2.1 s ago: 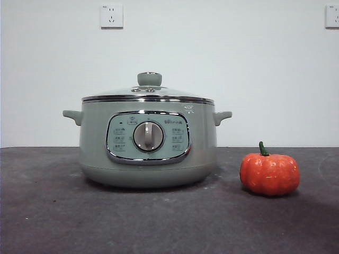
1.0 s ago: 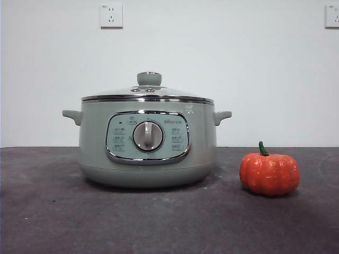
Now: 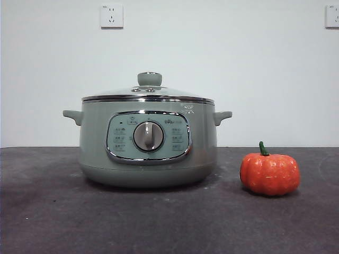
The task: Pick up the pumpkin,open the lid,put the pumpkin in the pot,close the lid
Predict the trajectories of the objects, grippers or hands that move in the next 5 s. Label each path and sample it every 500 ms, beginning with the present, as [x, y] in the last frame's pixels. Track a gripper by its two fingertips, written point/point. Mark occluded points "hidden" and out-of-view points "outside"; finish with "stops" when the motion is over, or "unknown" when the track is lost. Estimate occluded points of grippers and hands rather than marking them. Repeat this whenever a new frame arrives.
orange pumpkin: [270, 173] [270, 173] [270, 173] [270, 173] [272, 173] [286, 125] [309, 18] [316, 13] [316, 13] [316, 13] [304, 16]
glass lid with green knob: [148, 91] [148, 91] [148, 91] [148, 91] [148, 91] [148, 91] [148, 91] [148, 91] [148, 91] [147, 88] [131, 61]
left gripper: outside outside outside outside outside outside [93, 7]/[132, 3] [140, 76]/[172, 65] [138, 85]/[164, 81] [139, 81]/[160, 79] [135, 65]/[156, 61]
right gripper: outside outside outside [258, 121]/[306, 130] [250, 172]/[296, 168] [263, 123]/[308, 122] [287, 9]/[334, 16] [298, 0]/[338, 11] [298, 0]/[338, 11] [298, 0]/[338, 11] [285, 5]/[328, 16]

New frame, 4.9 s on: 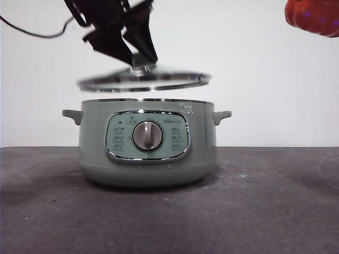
orange pumpkin: [316, 13] [257, 32] [159, 81] hidden hidden hidden hidden hidden hidden hidden hidden
glass lid with green knob: [144, 77] [85, 1] hidden hidden hidden [104, 14] [136, 59] [144, 84] [149, 90] stops
left gripper: [135, 65]/[156, 61] outside outside outside outside outside [131, 52]/[153, 49] [136, 74]/[157, 71] [141, 83]/[162, 81] [140, 84]/[162, 81] [136, 80]/[166, 73]
right gripper: [298, 0]/[338, 11] [236, 23]/[284, 37] [143, 78]/[178, 85] [141, 124]/[177, 127] [153, 61]/[192, 62] outside outside outside outside outside outside

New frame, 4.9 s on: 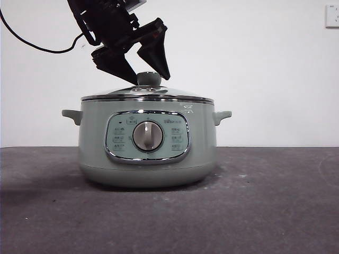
left gripper: [139, 85]/[168, 79] [119, 46]/[152, 32] outside outside outside outside outside outside outside outside outside

